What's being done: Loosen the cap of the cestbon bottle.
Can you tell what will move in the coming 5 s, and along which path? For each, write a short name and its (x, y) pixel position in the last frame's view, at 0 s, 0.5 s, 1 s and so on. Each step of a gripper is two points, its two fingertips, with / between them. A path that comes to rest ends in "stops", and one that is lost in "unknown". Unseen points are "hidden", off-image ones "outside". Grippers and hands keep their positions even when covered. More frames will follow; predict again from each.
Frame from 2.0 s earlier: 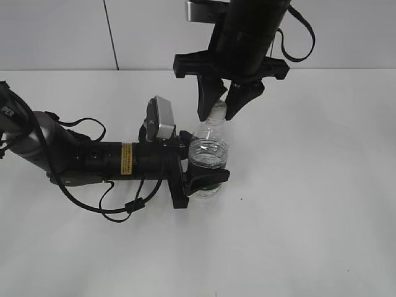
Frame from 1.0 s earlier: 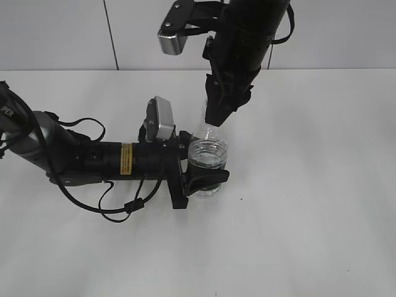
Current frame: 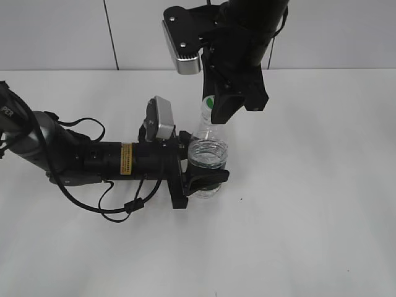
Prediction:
white and green bottle cap: (212, 105) (211, 95) (214, 85) hidden (334, 64) (367, 116) (359, 141) (355, 146) (355, 145) (354, 148) (351, 156)
robot's right gripper: (217, 119)/(209, 104) (217, 108)/(209, 93) (215, 104)/(211, 88) (240, 86)/(246, 72) (309, 68)/(324, 66) (358, 120)/(374, 119) (347, 147)/(362, 146) (343, 150)/(357, 150) (342, 149)/(357, 150) (342, 153)/(357, 152) (341, 158)/(358, 158)

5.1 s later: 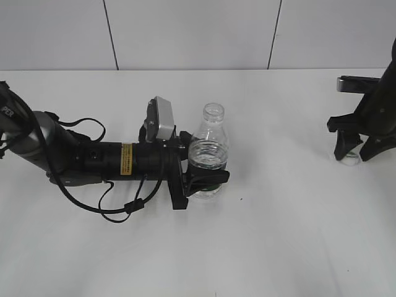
robot's left gripper: (223, 156)/(228, 174) (223, 156)/(228, 174) (222, 151)/(229, 173) (223, 147)/(231, 172) (225, 128)/(234, 151) (229, 98)/(238, 121) (203, 35)/(214, 53) (61, 39)/(86, 54) (20, 62)/(50, 69) (28, 77)/(58, 81) outside/(14, 82)
robot's right gripper: (339, 158)/(360, 158) (340, 142)/(367, 142) (342, 119)/(369, 121) (342, 117)/(369, 118) (342, 118)/(369, 119) (345, 116)/(372, 118) (345, 87)/(373, 88) (335, 68)/(362, 72) (330, 66)/(356, 71) (347, 51)/(375, 55) (386, 50)/outside

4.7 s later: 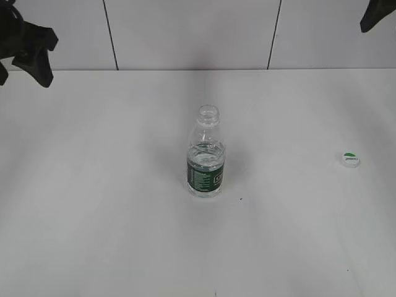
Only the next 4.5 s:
robot's left gripper: (13, 74)/(44, 76) outside/(7, 82) outside outside stops
robot's right gripper: (365, 32)/(395, 35) outside outside outside stops

